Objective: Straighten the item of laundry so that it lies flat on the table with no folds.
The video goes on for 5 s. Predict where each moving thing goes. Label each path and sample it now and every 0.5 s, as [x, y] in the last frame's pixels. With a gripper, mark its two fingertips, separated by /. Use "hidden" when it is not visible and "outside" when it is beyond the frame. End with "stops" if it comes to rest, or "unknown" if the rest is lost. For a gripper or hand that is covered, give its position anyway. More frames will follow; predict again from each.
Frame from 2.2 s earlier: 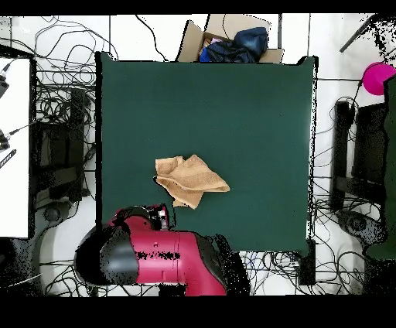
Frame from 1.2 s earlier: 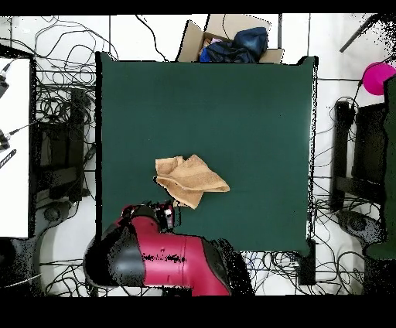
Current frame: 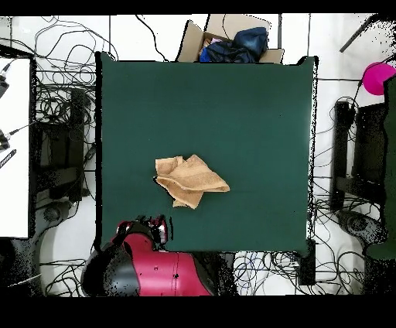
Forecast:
gripper: [146, 216]/[159, 214] [146, 218]/[159, 216] [145, 217]/[158, 215] [149, 214]/[162, 213] [150, 215]/[164, 215] [151, 218]/[164, 217] [151, 219]/[164, 218] [147, 224]/[160, 223] [145, 229]/[157, 229] [148, 227]/[161, 228] [158, 187]/[170, 191]

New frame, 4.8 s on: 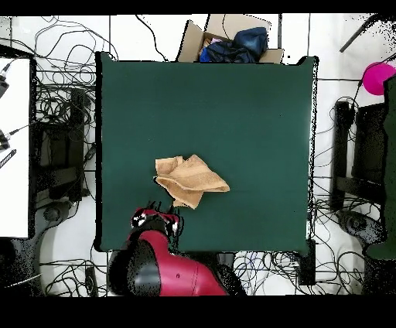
gripper: [156, 201]/[169, 204] [153, 174]/[165, 180] [143, 194]/[153, 200] [139, 211]/[150, 216] [144, 210]/[154, 214] [151, 204]/[161, 208] [153, 197]/[163, 201] [153, 185]/[163, 189] [146, 179]/[156, 183] [144, 184]/[154, 188] [140, 183]/[150, 187]

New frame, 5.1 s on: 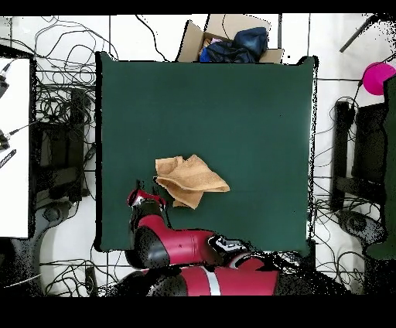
gripper: [141, 181]/[151, 184] [149, 173]/[160, 177] [155, 175]/[166, 179] [157, 182]/[167, 186] [157, 184]/[167, 188] [159, 182]/[169, 187] [167, 181]/[176, 187] [165, 198]/[174, 204] [168, 194]/[177, 201] [164, 177]/[172, 183] [152, 180]/[160, 187]

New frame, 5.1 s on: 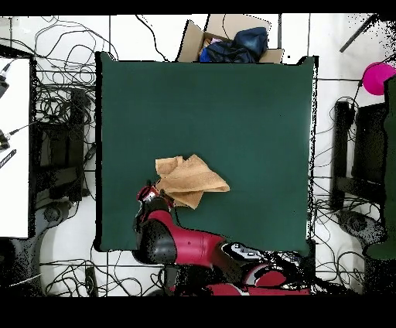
gripper: [151, 181]/[160, 188] [149, 188]/[157, 194] [148, 189]/[157, 195] [145, 198]/[153, 204] [143, 203]/[151, 209] [149, 204]/[157, 210] [149, 202]/[158, 208] [151, 201]/[160, 206] [155, 197]/[163, 203] [151, 192]/[159, 198] [146, 189]/[153, 194]

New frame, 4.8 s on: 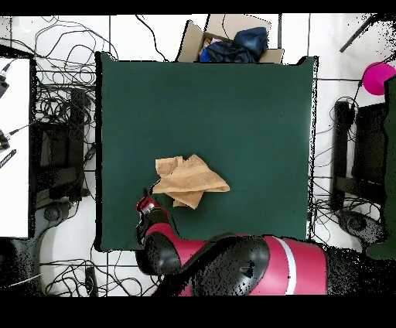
pink round disc: [379, 79] [379, 79] [379, 79] [379, 79] [386, 85] stops
gripper: [147, 190]/[155, 196] [146, 187]/[154, 193] [145, 185]/[153, 191] [144, 189]/[153, 194] [149, 196]/[158, 201] [151, 194]/[160, 199] [156, 190]/[164, 195] [161, 183]/[169, 189] [157, 181]/[165, 186] [148, 179]/[156, 185] [147, 177]/[154, 183]

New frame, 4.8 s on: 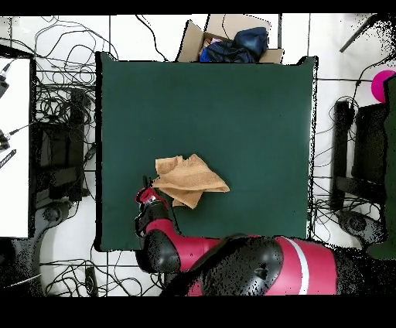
gripper: [147, 178]/[154, 183] [147, 177]/[154, 183] [142, 180]/[150, 185] [144, 184]/[152, 189] [150, 186]/[158, 191] [152, 185]/[160, 191] [155, 184]/[162, 189] [153, 183]/[161, 188] [152, 178]/[159, 183] [150, 174]/[156, 180] [148, 172]/[155, 177]

